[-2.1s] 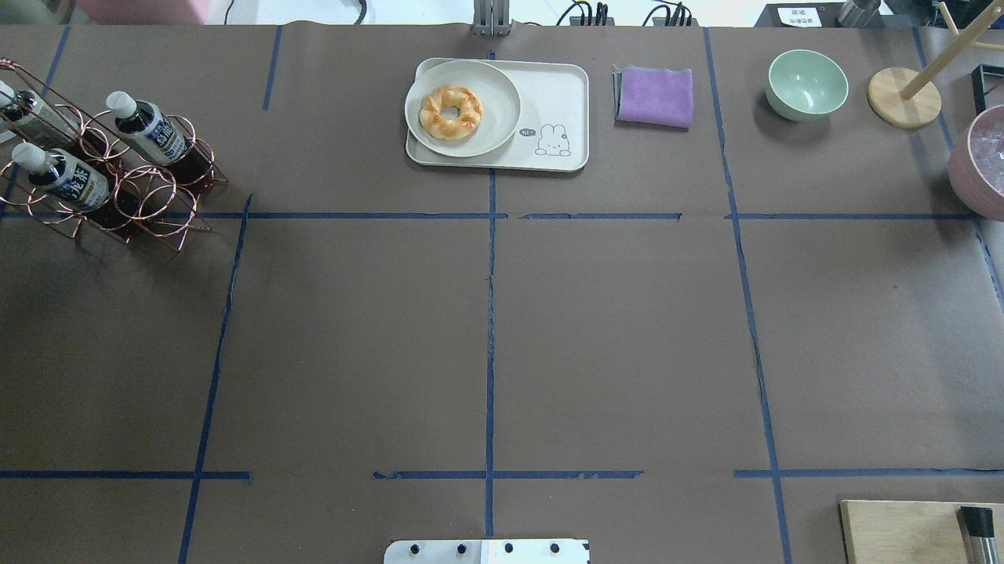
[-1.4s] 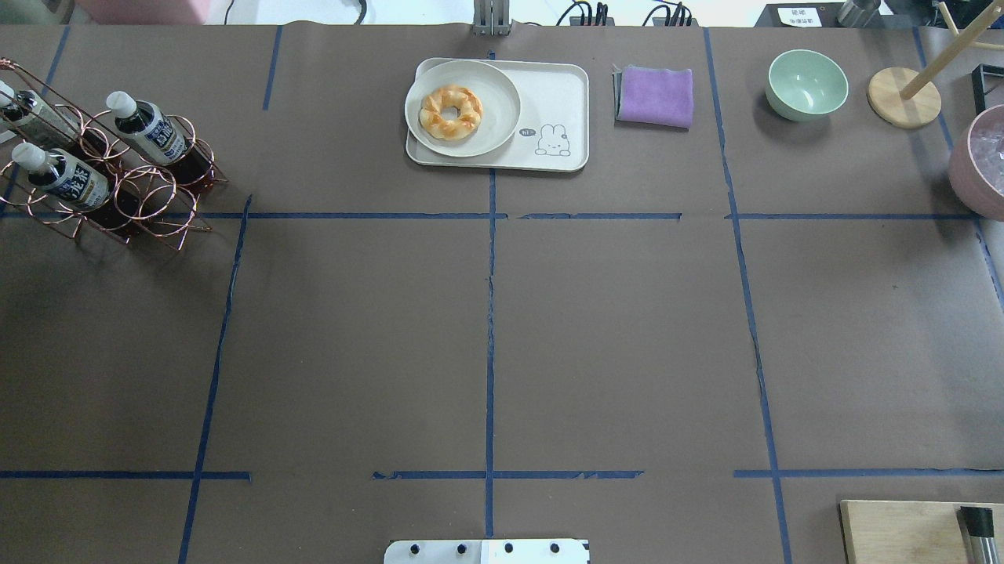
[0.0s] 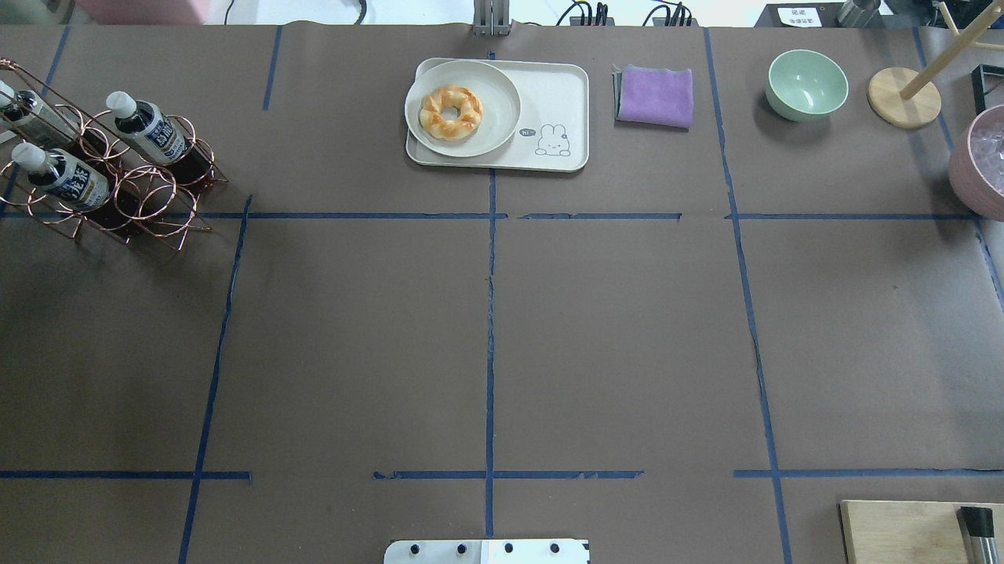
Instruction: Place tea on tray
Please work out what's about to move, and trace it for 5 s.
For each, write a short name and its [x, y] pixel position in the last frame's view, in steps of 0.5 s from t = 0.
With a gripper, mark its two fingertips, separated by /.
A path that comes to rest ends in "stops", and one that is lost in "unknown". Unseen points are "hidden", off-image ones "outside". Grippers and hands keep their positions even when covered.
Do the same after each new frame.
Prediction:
robot's left gripper: outside outside outside/[7, 151] outside/[36, 131] outside/[58, 140] [3, 145]/[63, 146] [8, 149]/[61, 150] [17, 150]/[60, 150] [21, 148]/[62, 149] [32, 156]/[67, 157] [33, 157]/[68, 158]

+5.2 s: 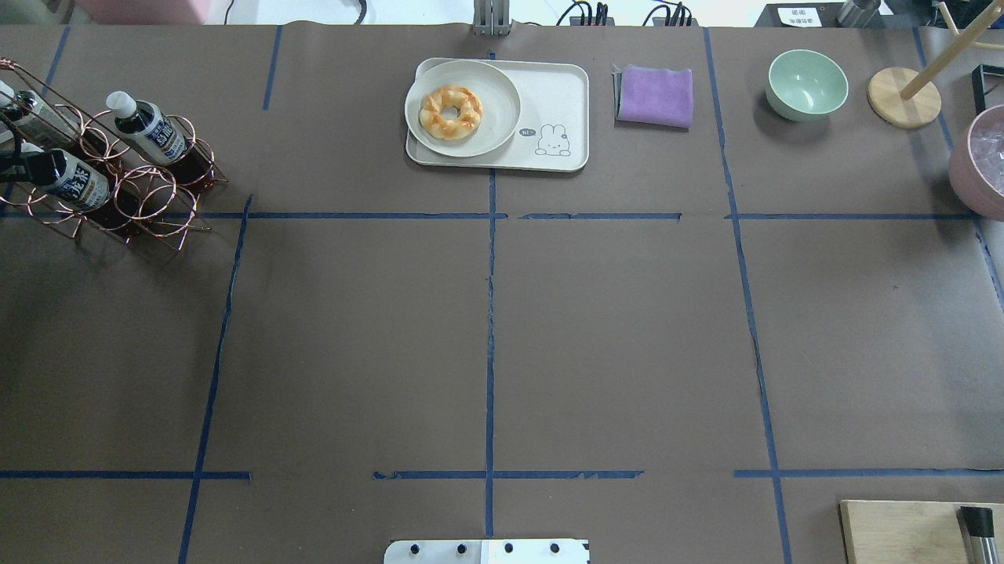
dark tea bottle with white cap: [80, 186] [80, 186] [80, 186] [82, 185] [86, 183] [85, 178] [70, 162] [61, 154] [60, 149] [58, 144] [149, 136]
robot's left gripper: [33, 157]/[68, 158] [34, 157]/[69, 157] [35, 157]/[67, 158] [38, 157]/[66, 158] [43, 155]/[65, 155] [39, 146]/[62, 146] [17, 119]/[41, 122] outside/[15, 104] outside outside [66, 68]/[88, 62]

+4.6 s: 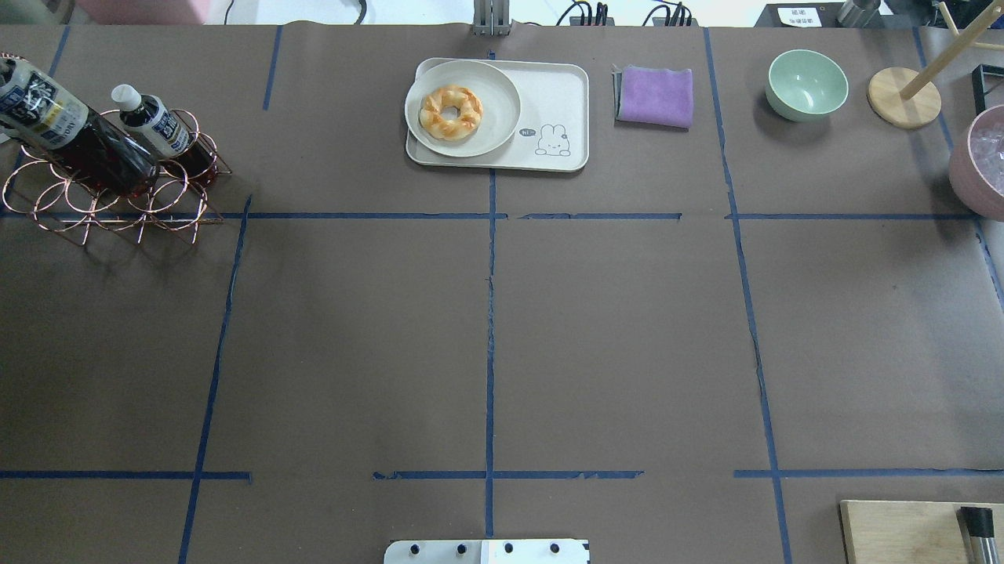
dark tea bottle with white cap: [77, 130] [177, 138] [278, 172] [357, 198] [439, 204] [464, 212] [474, 221] [484, 230] stops
robot's left gripper: outside/[3, 58] [102, 69]/[124, 63] [223, 107]/[250, 105] [323, 151]/[351, 152] [417, 155]/[444, 155] [487, 163]/[513, 161] [507, 169]/[533, 168] [472, 179]/[498, 178] [474, 194]/[499, 194] [459, 195]/[514, 194] [443, 167]/[517, 166]

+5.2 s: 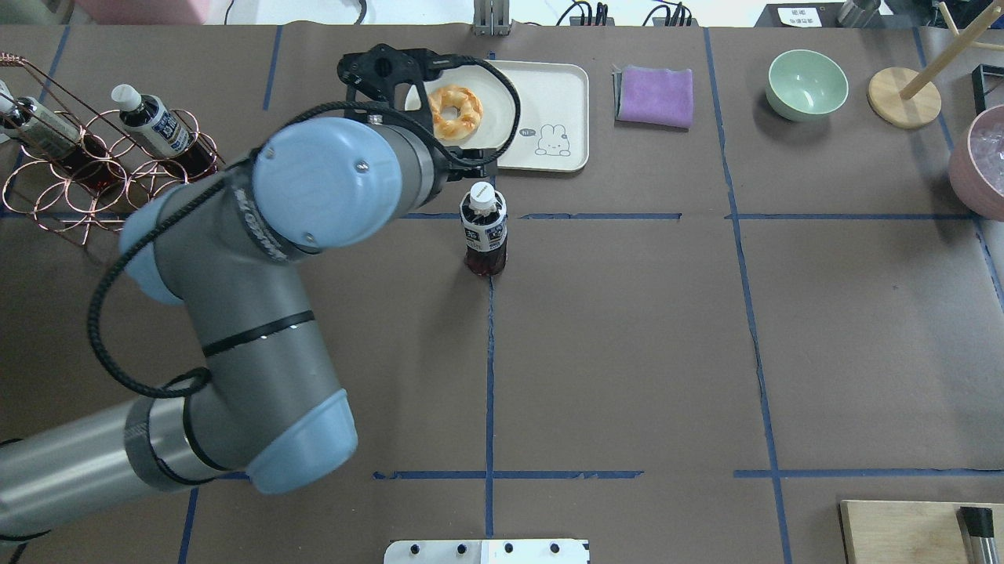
dark tea bottle with white cap: [485, 230] [485, 230] [485, 230] [485, 230] [485, 230] [485, 230] [485, 230] [485, 230] [485, 230] [485, 230] [492, 198]
robot's left gripper: [405, 165]/[478, 162] [263, 182]/[334, 188] [24, 168]/[100, 184] outside outside outside stops
robot's right gripper: outside outside outside [976, 176]/outside [732, 167]/[796, 166] [570, 171]/[641, 175] [454, 158]/[519, 163] [454, 174]/[510, 176] [455, 190]/[504, 190] [465, 195]/[495, 194] [471, 166]/[496, 166]

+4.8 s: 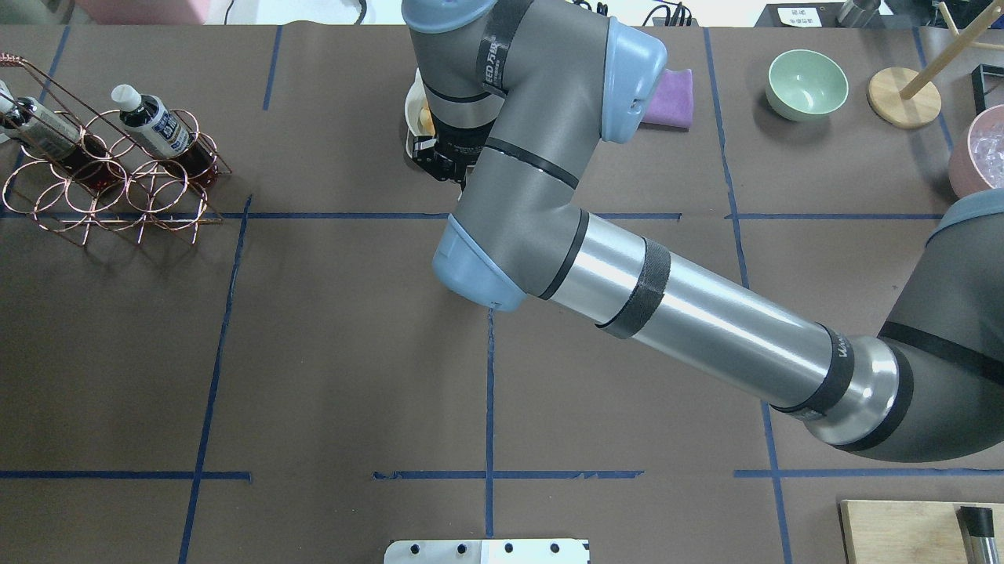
dark tea bottle with white cap: [485, 230] [505, 157] [542, 91] [560, 99] [567, 105] stops
robot's right gripper: [467, 187]/[492, 186] [498, 111]/[523, 111] [532, 39]/[555, 38] [553, 46]/[575, 45] [553, 55]/[582, 54] [523, 24]/[588, 23] [562, 12]/[630, 11] [719, 84]/[785, 72] [940, 182]/[1000, 156] outside outside

